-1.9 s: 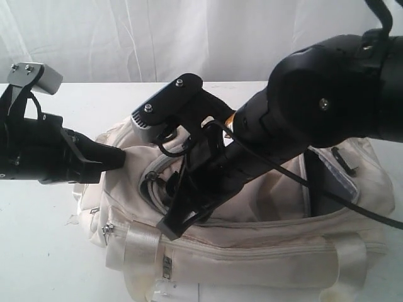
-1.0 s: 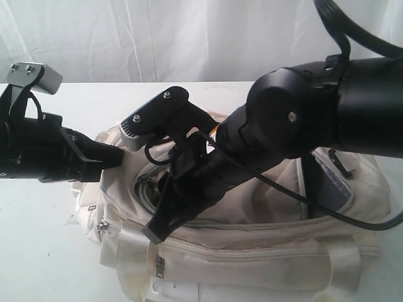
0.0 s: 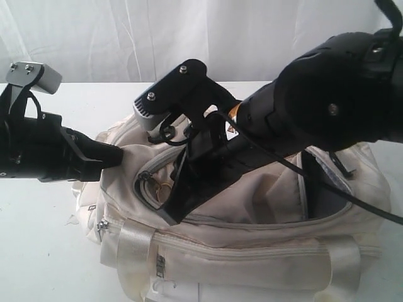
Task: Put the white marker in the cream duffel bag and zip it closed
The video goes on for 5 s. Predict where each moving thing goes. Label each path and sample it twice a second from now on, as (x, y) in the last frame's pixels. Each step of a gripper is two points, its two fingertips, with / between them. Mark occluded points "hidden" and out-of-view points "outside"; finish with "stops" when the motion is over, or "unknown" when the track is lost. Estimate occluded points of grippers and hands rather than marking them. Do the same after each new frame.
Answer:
robot's right gripper: (173, 184)/(183, 172) (169, 195)/(184, 177) (162, 197)/(176, 181) (175, 193)/(175, 193) (171, 184)/(173, 182) (139, 211)/(154, 195) (148, 215)/(160, 203) (166, 200)/(168, 198) (176, 192)/(178, 191) (154, 216)/(156, 214) (141, 213)/(143, 211)

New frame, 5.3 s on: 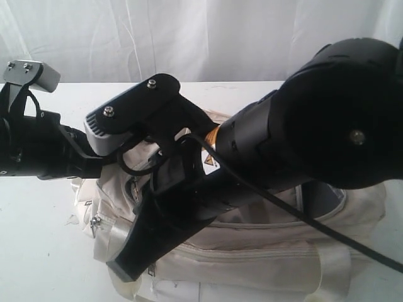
cream duffel bag: (228, 209) (228, 209) (230, 205) (232, 202) (233, 199) stops
robot's left gripper: (62, 110)/(69, 110) (69, 116)/(75, 116) (86, 96)/(92, 96) (87, 98)/(93, 98) (76, 89)/(82, 88) (65, 77)/(88, 76) (63, 78)/(90, 79) (67, 85)/(94, 86) (88, 94)/(115, 98) (102, 104)/(128, 110) (80, 92)/(99, 125)
robot's right gripper: (138, 219)/(140, 217) (140, 229)/(142, 226) (138, 231)/(140, 229) (185, 255)/(187, 252) (237, 239)/(238, 237) (175, 225)/(193, 209) (146, 234)/(176, 226) (139, 239)/(173, 231) stops

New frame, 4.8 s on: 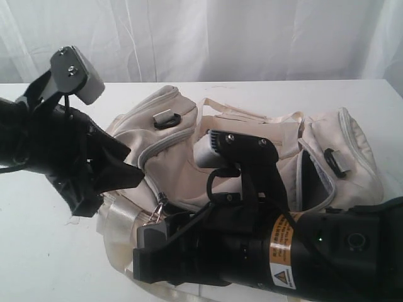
robot's left gripper: (82, 96)/(106, 117) (92, 91)/(95, 137) (113, 95)/(118, 135) (120, 109)/(121, 141) (120, 122)/(120, 128) (112, 107)/(112, 114) (113, 110)/(113, 117) stops
robot's right gripper: (138, 239)/(172, 230) (133, 235)/(167, 225) (133, 239)/(167, 229) (133, 240)/(167, 230) (142, 251)/(176, 240) (146, 237)/(177, 228) (153, 211)/(182, 206) (140, 216)/(166, 210) (149, 214)/(153, 214) (168, 208)/(172, 207) (181, 210)/(191, 207)

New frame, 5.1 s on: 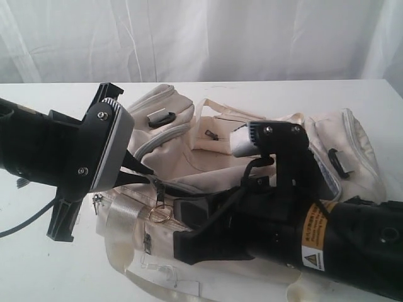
robot's right gripper: (175, 208)/(189, 204) (145, 228)/(171, 218) (147, 237)/(174, 221) (156, 239)/(183, 220) (156, 207)/(183, 189) (142, 218)/(162, 204) (161, 226)/(180, 212) (202, 208)/(203, 207) (189, 205)/(199, 199) (156, 240)/(179, 221) (164, 238)/(187, 211)

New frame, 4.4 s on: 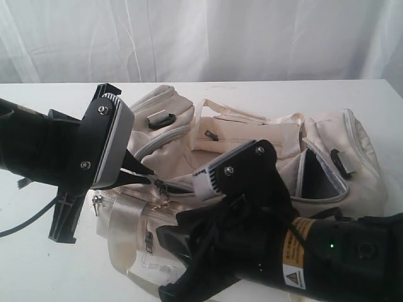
robot's right gripper: (159, 238)/(178, 222) (162, 249)/(185, 220) (165, 215)/(189, 190) (151, 210)/(175, 186) (136, 224)/(160, 198) (136, 227)/(156, 205) (178, 215)/(178, 214) (194, 206)/(195, 205) (222, 202)/(223, 201) (260, 210)/(261, 210) (311, 211)/(312, 210)

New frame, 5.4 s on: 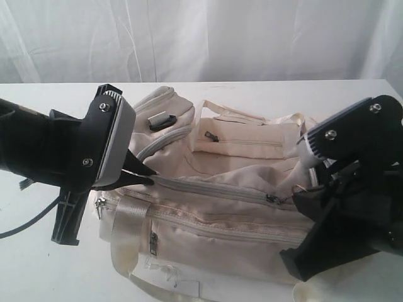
cream duffel bag: (237, 198) (237, 198) (237, 198) (237, 198) (237, 198) (237, 198) (238, 198) (239, 198) (244, 196) stops
robot's left gripper: (115, 112)/(115, 119) (113, 81)/(125, 126) (134, 85)/(143, 138) (149, 100)/(158, 147) (161, 116)/(168, 154) (160, 125)/(161, 132) (160, 125)/(162, 132) (160, 125)/(162, 132) (162, 123)/(164, 130) (164, 124)/(165, 132) (164, 125)/(166, 133)
robot's right gripper: (299, 203)/(300, 203) (270, 207)/(271, 207) (267, 205)/(268, 205) (266, 205)/(267, 204) (264, 204)/(265, 204) (283, 216)/(284, 216) (332, 209)/(333, 209) (383, 192)/(384, 191) outside outside outside

